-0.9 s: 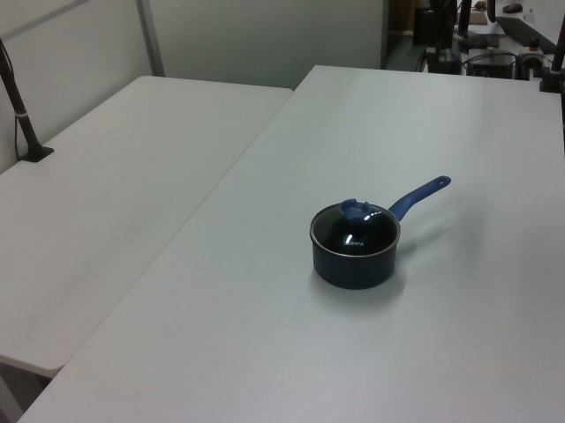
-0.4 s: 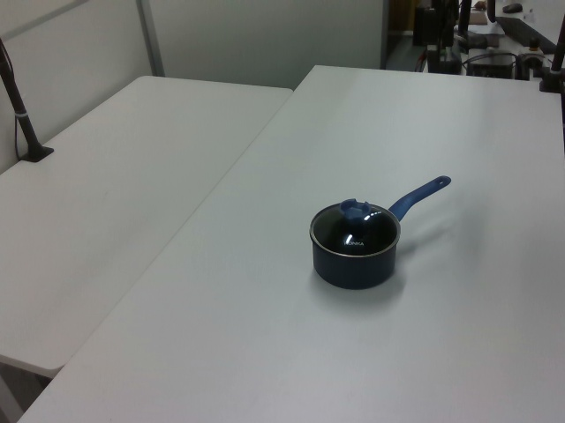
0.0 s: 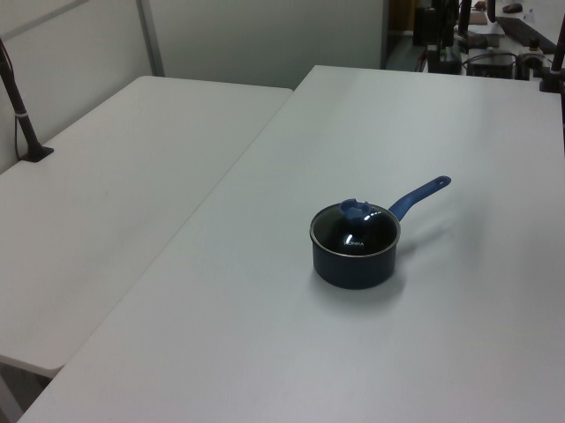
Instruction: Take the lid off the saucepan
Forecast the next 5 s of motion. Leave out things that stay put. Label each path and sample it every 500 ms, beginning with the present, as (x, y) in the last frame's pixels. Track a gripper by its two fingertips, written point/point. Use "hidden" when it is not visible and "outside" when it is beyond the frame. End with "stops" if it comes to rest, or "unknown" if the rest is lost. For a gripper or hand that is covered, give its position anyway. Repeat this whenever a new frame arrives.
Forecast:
gripper: (447, 48)/(434, 63) (447, 49)/(434, 64) (447, 53)/(434, 68) (422, 71)/(411, 87) (393, 105)/(383, 124) (363, 154)/(354, 176) (348, 192)/(339, 217) (348, 200)/(342, 220) (352, 205)/(347, 226) (356, 200)/(351, 226) (359, 199)/(354, 222)

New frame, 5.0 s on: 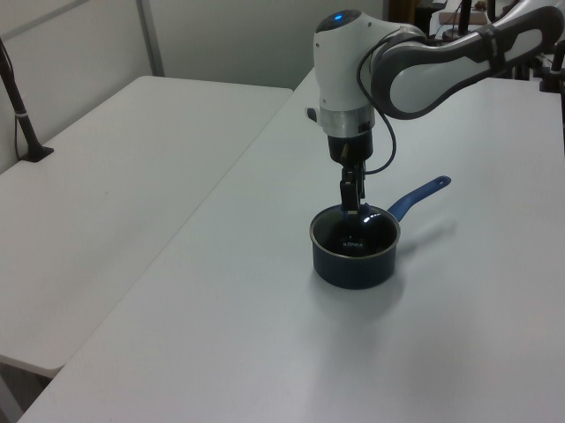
glass lid with blue knob: (355, 230) (355, 230) (354, 230) (355, 215) (367, 176) (383, 142) (379, 146) (369, 165) (372, 168) (373, 161) (371, 157)
gripper: (359, 199)/(354, 222) (359, 203)/(355, 223) (360, 205)/(355, 223) (358, 201)/(353, 219) (373, 146)/(367, 161) (384, 123)/(378, 136) (383, 122)/(376, 134) (373, 143)/(366, 156) (376, 149)/(368, 162) (382, 140)/(374, 153) (379, 139)/(370, 151)

